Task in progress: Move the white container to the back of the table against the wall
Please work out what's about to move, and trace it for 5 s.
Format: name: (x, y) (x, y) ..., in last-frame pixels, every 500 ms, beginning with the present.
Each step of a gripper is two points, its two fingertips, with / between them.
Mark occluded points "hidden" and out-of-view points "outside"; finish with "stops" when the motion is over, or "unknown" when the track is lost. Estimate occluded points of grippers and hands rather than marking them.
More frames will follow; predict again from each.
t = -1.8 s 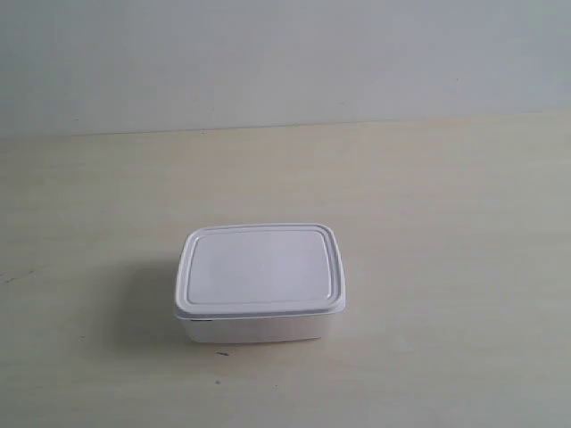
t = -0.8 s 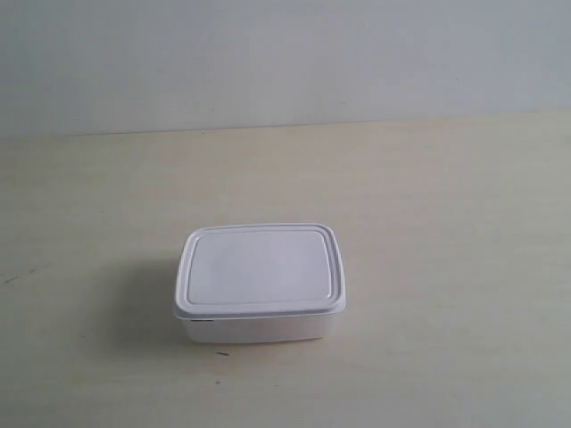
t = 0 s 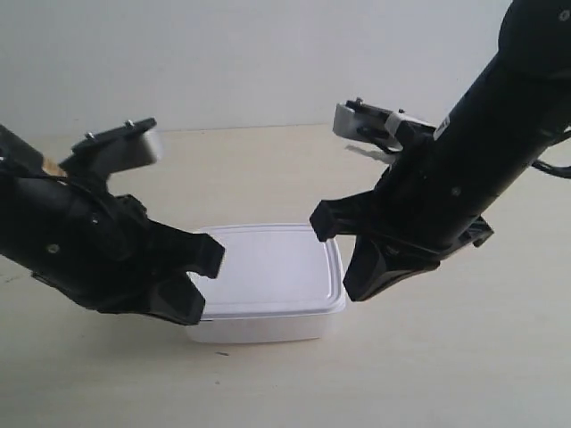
white lidded plastic container: (260, 283) (260, 283) (261, 282) (261, 279) (257, 261) (254, 242) (255, 221) (257, 200) (257, 190) (258, 179) (260, 167)
robot's left gripper: (198, 313)/(200, 313) (225, 351)/(227, 351) (230, 350)/(232, 350) (234, 343)/(236, 343) (230, 339)/(231, 339) (222, 296)/(224, 295) (213, 252)/(215, 252) (227, 235)/(228, 235) (225, 236)/(226, 236) (222, 217)/(223, 217) (231, 197)/(232, 197)
robot's right gripper: (347, 290)/(348, 290) (327, 330)/(328, 330) (322, 347)/(322, 347) (318, 330)/(319, 330) (317, 303)/(318, 303) (317, 288)/(318, 288) (297, 268)/(297, 268) (300, 246)/(301, 246) (296, 225)/(296, 225) (294, 218)/(295, 218) (294, 197)/(294, 197)

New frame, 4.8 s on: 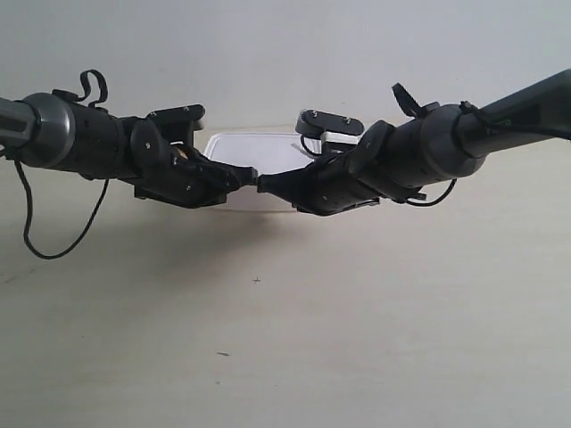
white lidded plastic container: (260, 171) (262, 161) (264, 151) (266, 142) (269, 137) (269, 133) stops
robot's left gripper: (228, 197)/(229, 197) (233, 190)/(234, 190) (233, 174)/(234, 174) (238, 173)/(239, 173) (244, 154)/(245, 154) (244, 145)/(245, 145) (246, 150)/(247, 150) (256, 148)/(257, 148) (258, 156)/(259, 156) (178, 118)/(179, 118) (143, 127)/(144, 127)
robot's right gripper: (293, 203)/(294, 203) (295, 192)/(295, 192) (292, 178)/(292, 178) (297, 162)/(298, 162) (303, 158)/(303, 158) (308, 151)/(309, 151) (308, 144)/(309, 144) (332, 143)/(332, 143) (329, 144)/(330, 144) (294, 158)/(295, 158) (285, 158)/(285, 158)

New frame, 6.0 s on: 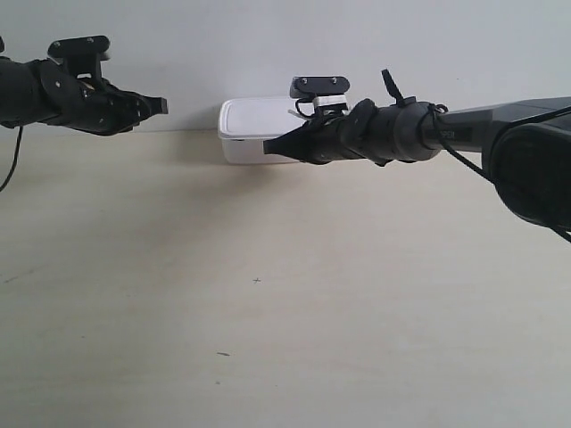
robot's left gripper: (141, 121)/(142, 121) (141, 121)/(142, 120) (141, 124)/(142, 124) (55, 54)/(56, 54) outside outside outside outside outside outside outside
robot's right gripper: (295, 147)/(296, 147) (295, 147)/(296, 147) (289, 157)/(289, 157) (326, 66)/(327, 65) (569, 124)/(569, 123) outside outside outside outside outside outside

